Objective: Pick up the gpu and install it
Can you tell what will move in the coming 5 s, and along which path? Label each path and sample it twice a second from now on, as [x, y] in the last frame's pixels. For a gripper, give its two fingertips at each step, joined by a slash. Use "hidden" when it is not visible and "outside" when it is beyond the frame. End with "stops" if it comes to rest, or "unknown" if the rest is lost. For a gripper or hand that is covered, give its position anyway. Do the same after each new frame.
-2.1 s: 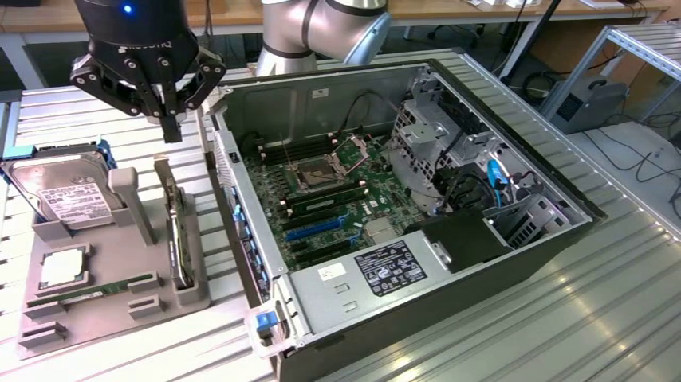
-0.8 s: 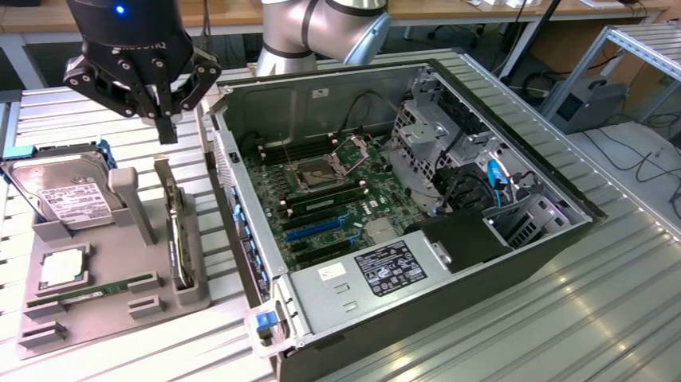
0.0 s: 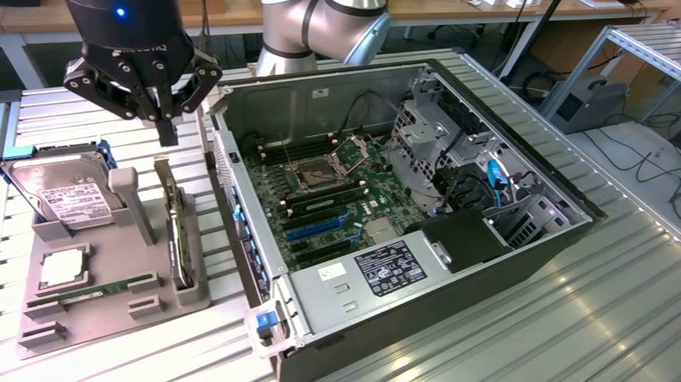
gripper: [171, 140]/[170, 140] [171, 142]/[170, 142] [171, 144]/[171, 144] [172, 145]/[171, 145] [172, 147]/[172, 147] [173, 149]/[172, 149] [173, 151]/[172, 151] [173, 152]/[173, 152] stops

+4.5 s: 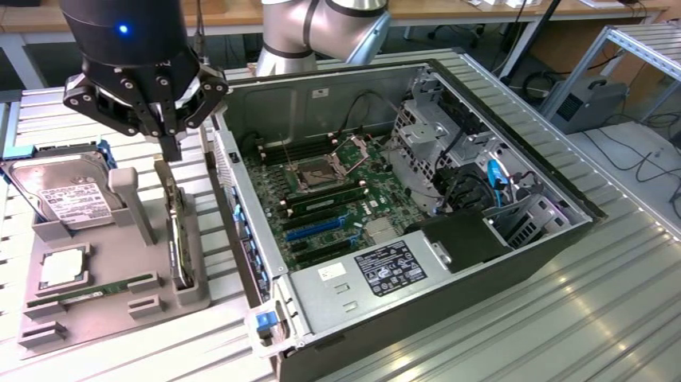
gripper: [174, 155]/[174, 155] [175, 157]/[174, 157] [175, 158]/[174, 158] [175, 160]/[175, 160] [176, 162]/[175, 162] [176, 163]/[175, 163] [177, 165]/[176, 165] [177, 168]/[177, 168] [178, 173]/[178, 173] stops

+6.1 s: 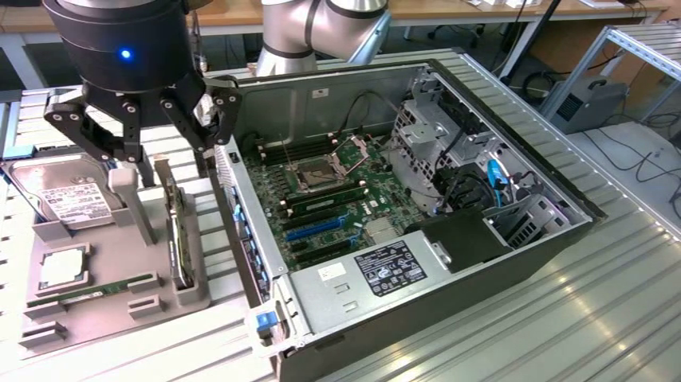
gripper: [198, 173]/[149, 182] [187, 182]/[139, 191] [184, 187]/[136, 196] [183, 188]/[135, 197] [183, 189]/[135, 197] stops

